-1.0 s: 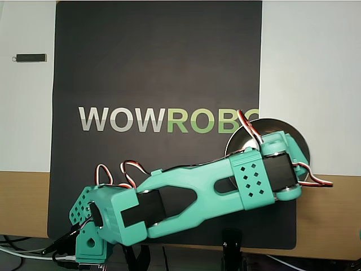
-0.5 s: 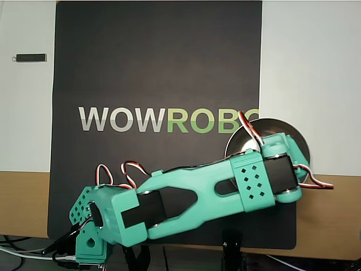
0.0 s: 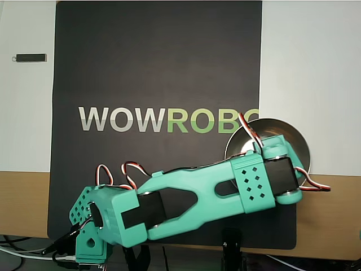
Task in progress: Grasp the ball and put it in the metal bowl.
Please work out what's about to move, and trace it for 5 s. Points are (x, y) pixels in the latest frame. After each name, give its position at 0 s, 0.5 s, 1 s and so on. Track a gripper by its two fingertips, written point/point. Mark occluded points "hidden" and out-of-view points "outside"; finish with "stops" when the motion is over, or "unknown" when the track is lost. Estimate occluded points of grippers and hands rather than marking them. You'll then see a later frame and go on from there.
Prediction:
teal robot gripper: (255, 172)/(273, 166) (251, 161)/(268, 154) (231, 140)/(248, 131) (176, 107)/(191, 95) (121, 88)/(134, 74) (98, 82)/(111, 68) (76, 77)/(87, 62) (70, 66)/(77, 63) (82, 76)/(85, 74) (90, 80)/(92, 79) (95, 88)/(97, 87)

